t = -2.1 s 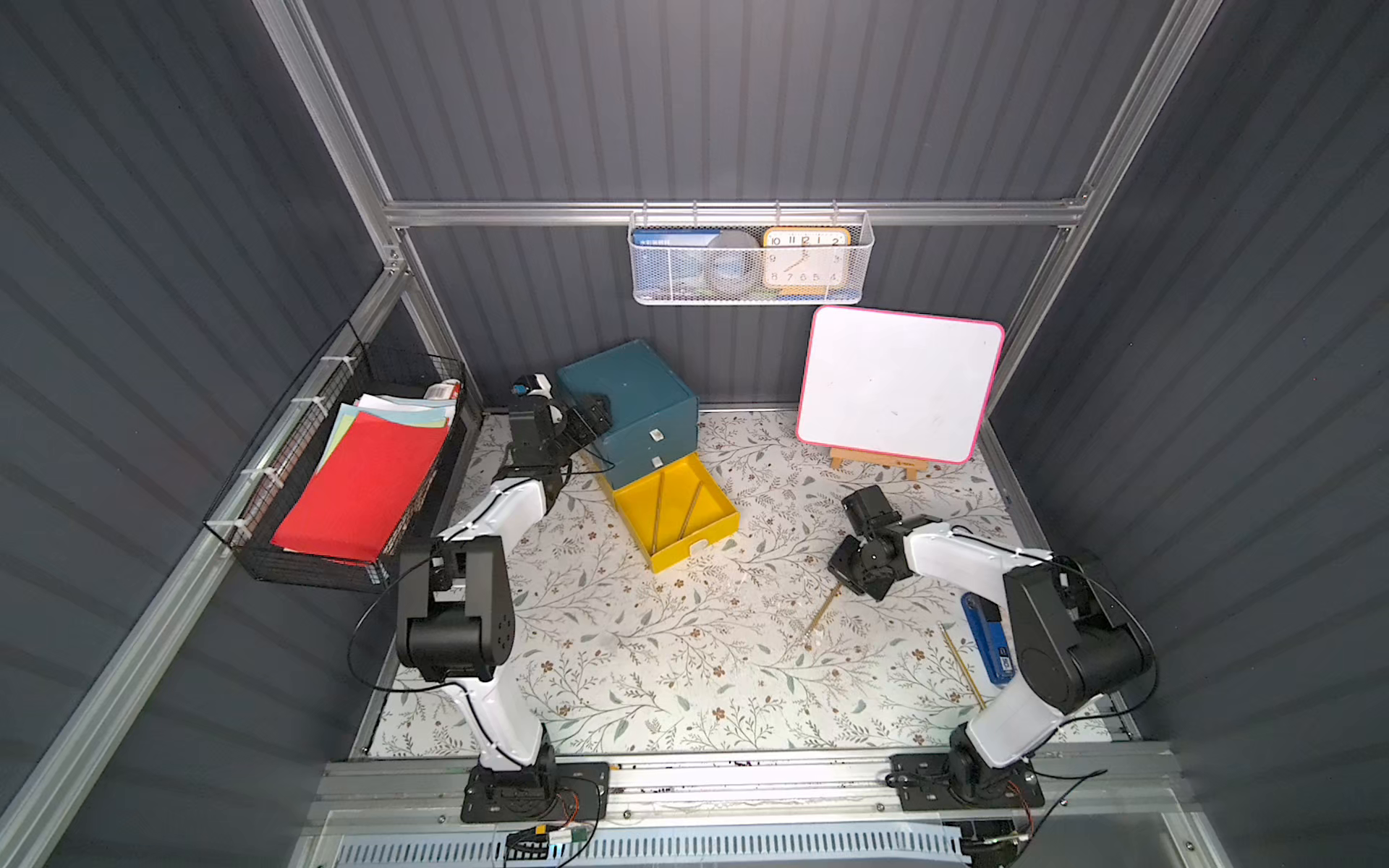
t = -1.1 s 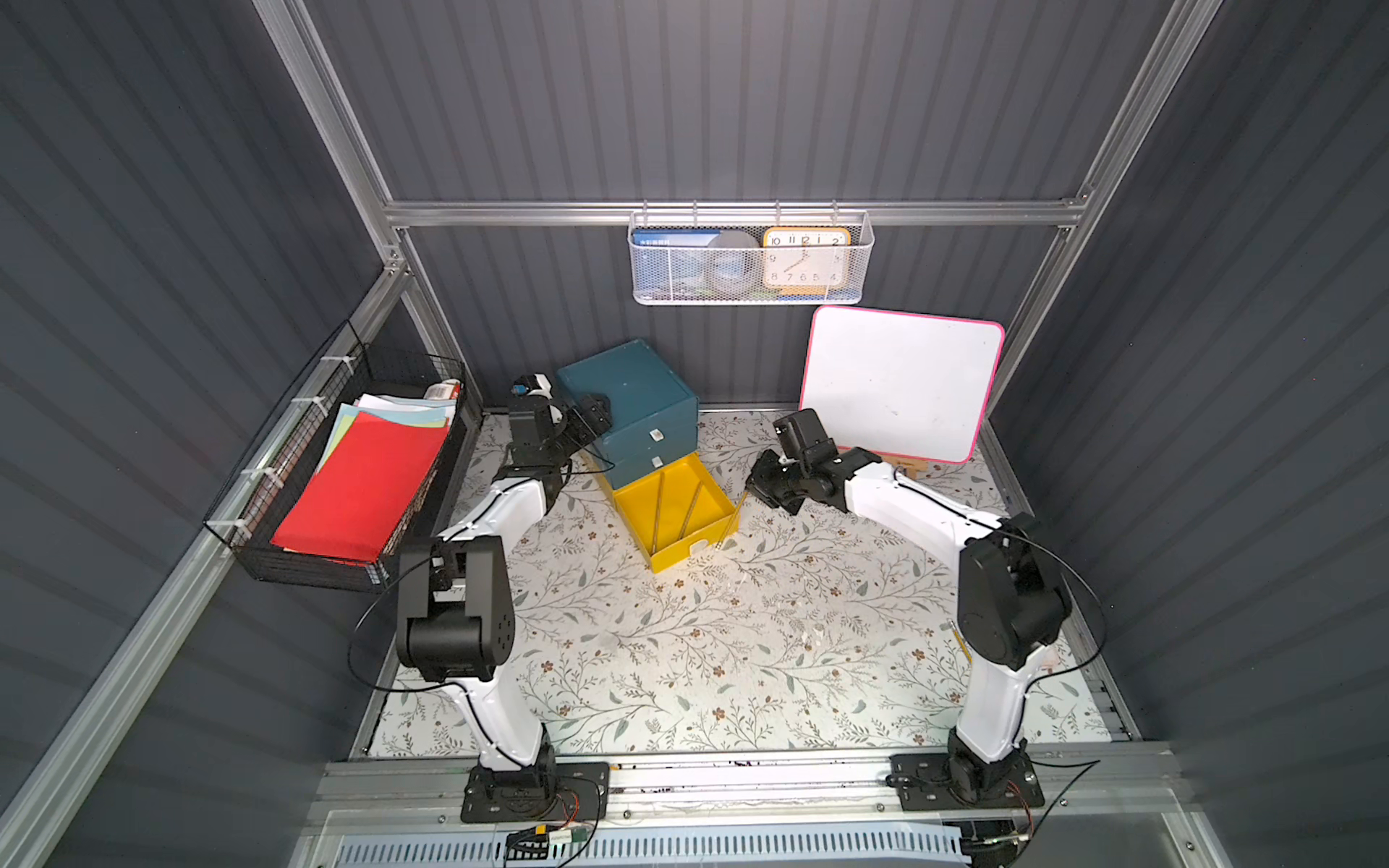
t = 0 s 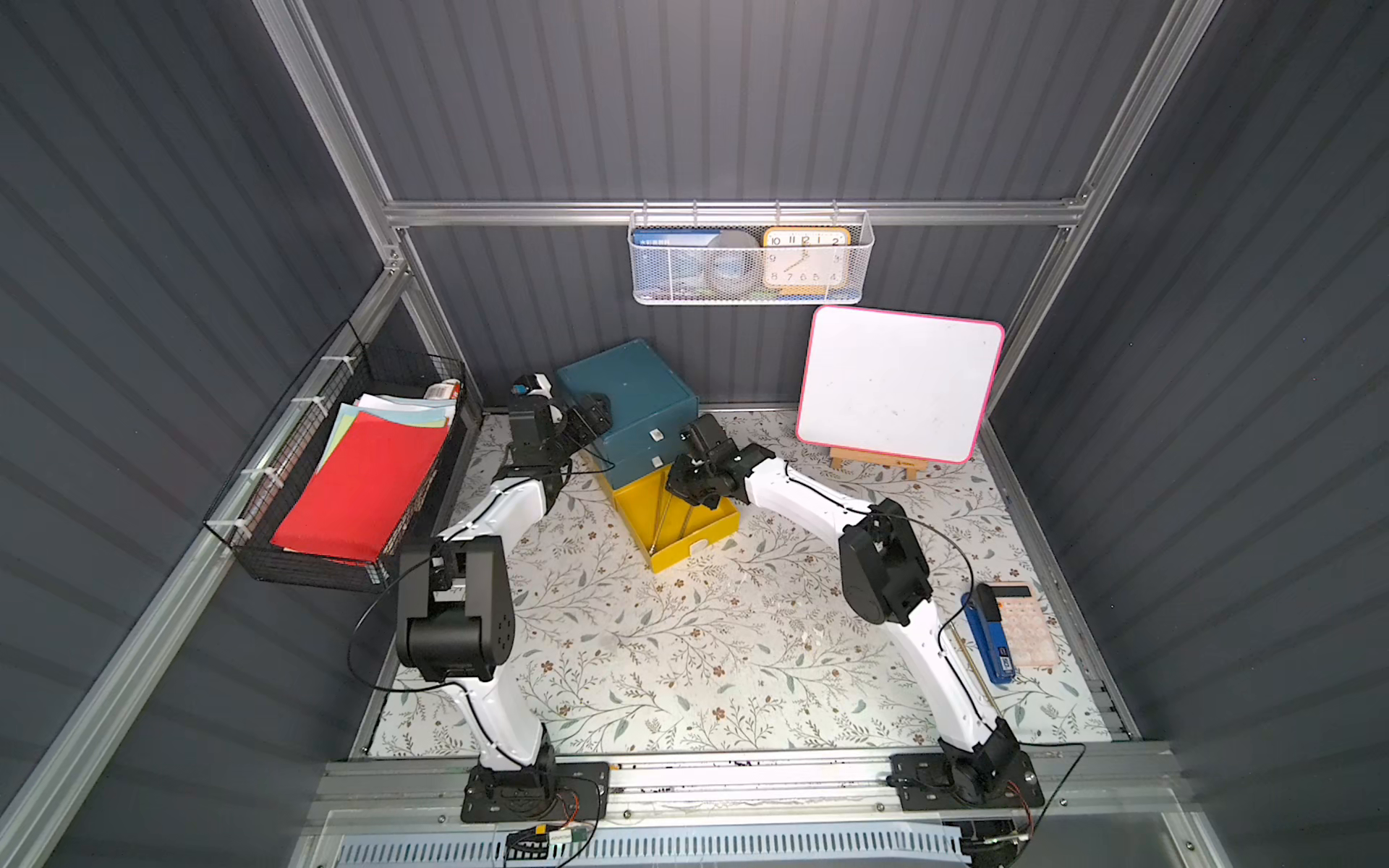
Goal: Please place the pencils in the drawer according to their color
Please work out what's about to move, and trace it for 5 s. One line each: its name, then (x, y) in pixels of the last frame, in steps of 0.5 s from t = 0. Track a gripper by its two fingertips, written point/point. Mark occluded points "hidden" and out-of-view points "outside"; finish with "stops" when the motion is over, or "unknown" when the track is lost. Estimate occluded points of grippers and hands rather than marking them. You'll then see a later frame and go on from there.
yellow pencil: (972, 671) (972, 671) (972, 671) (972, 671) (972, 671) (972, 671) (972, 671) (972, 671) (959, 674) (935, 681) (910, 689)
right gripper: (675, 490)/(688, 499) (706, 486)/(718, 497) (738, 482)/(749, 495) (874, 569)/(886, 583) (929, 627)/(946, 642) (992, 692)/(1011, 701) (1009, 714)/(1033, 714) (1008, 712)/(1032, 712) (981, 688)/(1005, 692) (937, 644)/(962, 655) (892, 599)/(918, 617)

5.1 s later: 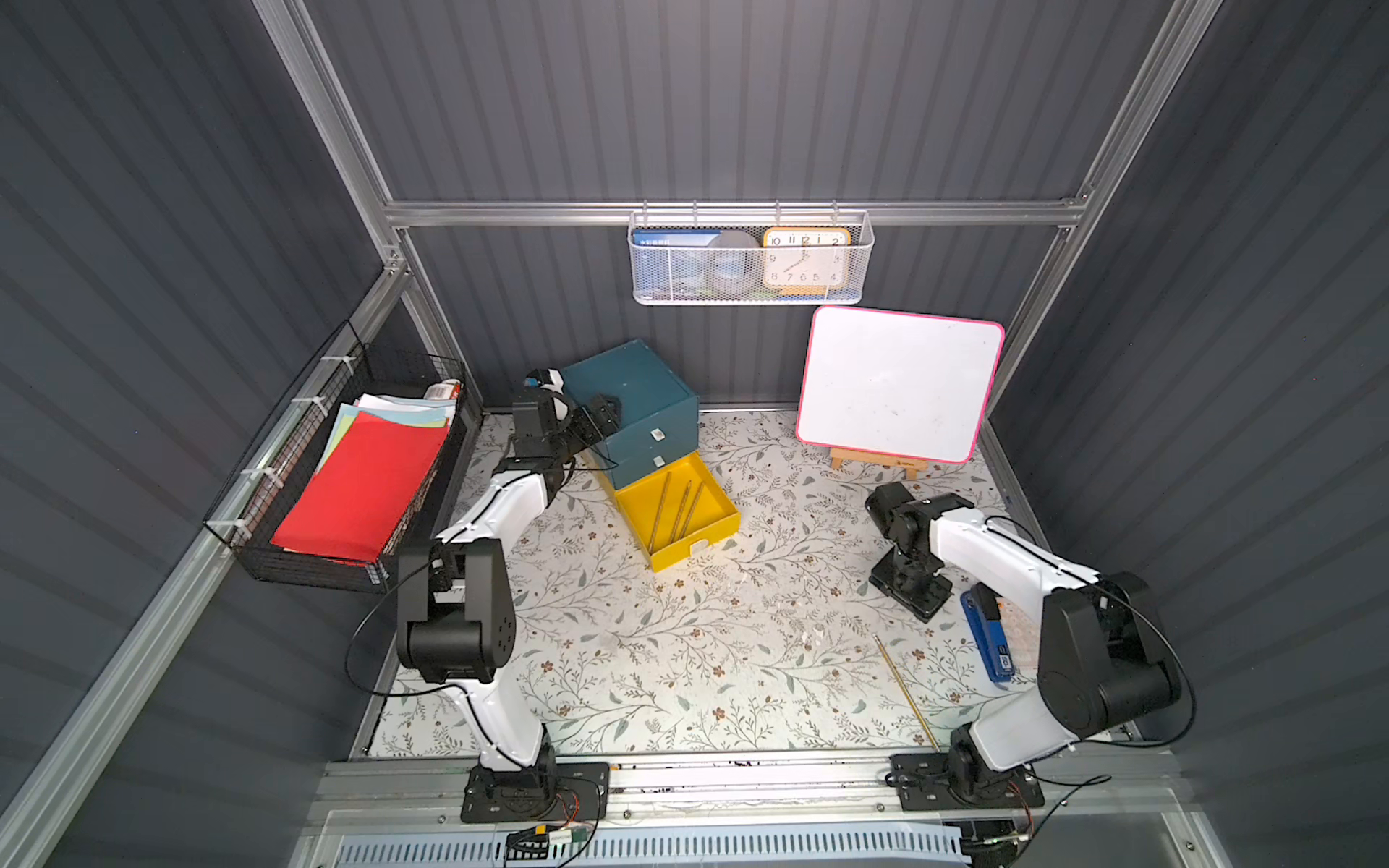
yellow pencil: (905, 690) (908, 694) (902, 697) (887, 696) (858, 662) (800, 587) (718, 515) (687, 502) (674, 514) stops
right gripper: (883, 590)/(909, 610) (885, 634)/(907, 645) (885, 661)/(901, 665) (882, 661)/(892, 663) (860, 628)/(871, 631) (808, 551)/(818, 555) (731, 487)/(740, 494) (702, 470)/(710, 479) (682, 489)/(692, 496) (683, 485)/(696, 498) (708, 505)/(719, 516)

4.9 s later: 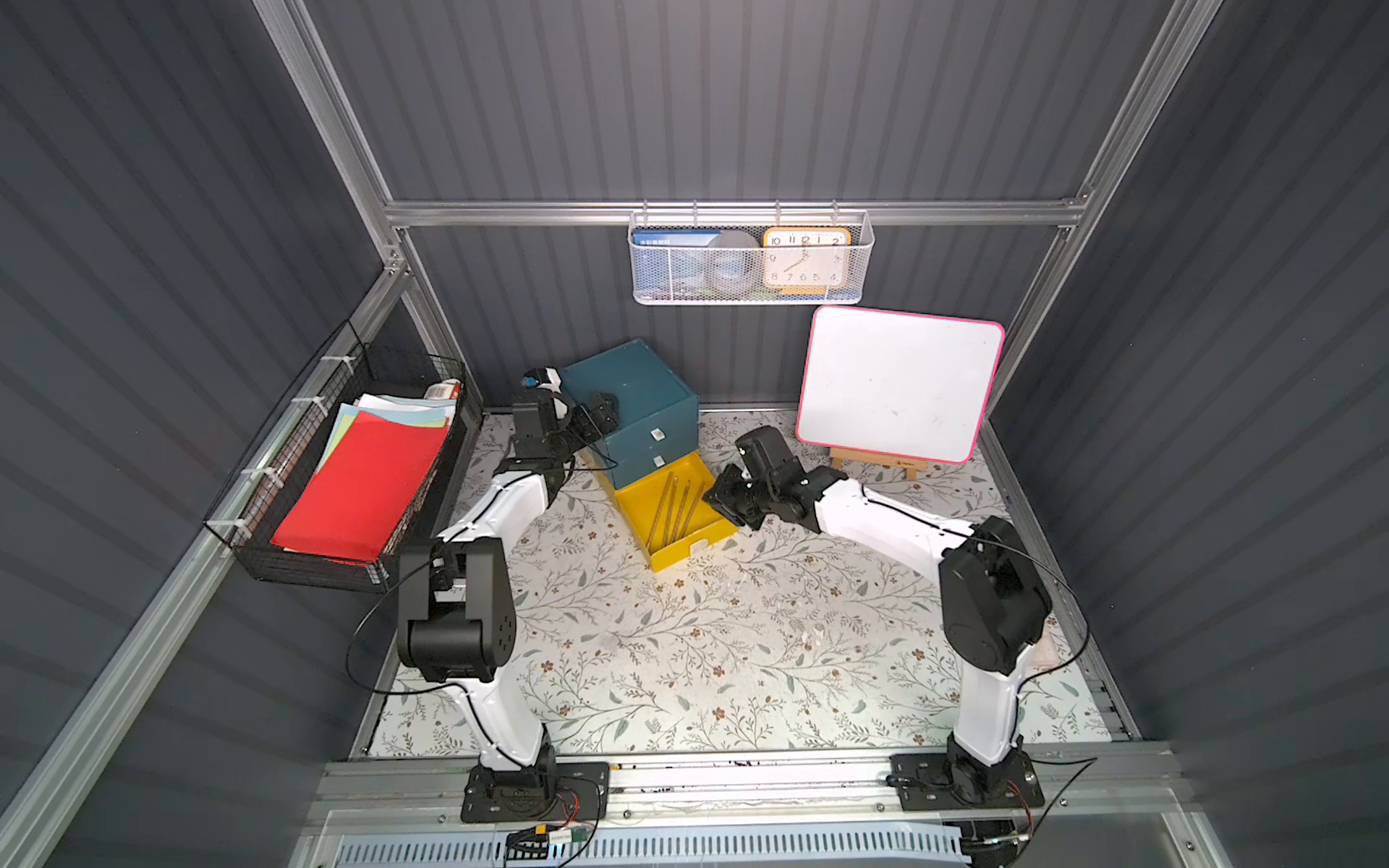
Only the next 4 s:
yellow drawer: (671, 508) (671, 508) (658, 488) (642, 464) stops
left gripper: (608, 397)/(616, 417) (608, 397)/(616, 417) (608, 397)/(616, 417) (608, 397)/(616, 417) (608, 399)/(616, 419) (604, 384)/(613, 408) (589, 343)/(603, 385) (565, 388)/(586, 438) (564, 458)/(586, 510)
right gripper: (708, 499)/(718, 510) (711, 530)/(720, 539) (692, 519)/(701, 527) (675, 490)/(684, 499) (669, 484)/(677, 493) (700, 472)/(709, 484) (792, 450)/(804, 469) (889, 491)/(902, 509) (899, 549)/(911, 564)

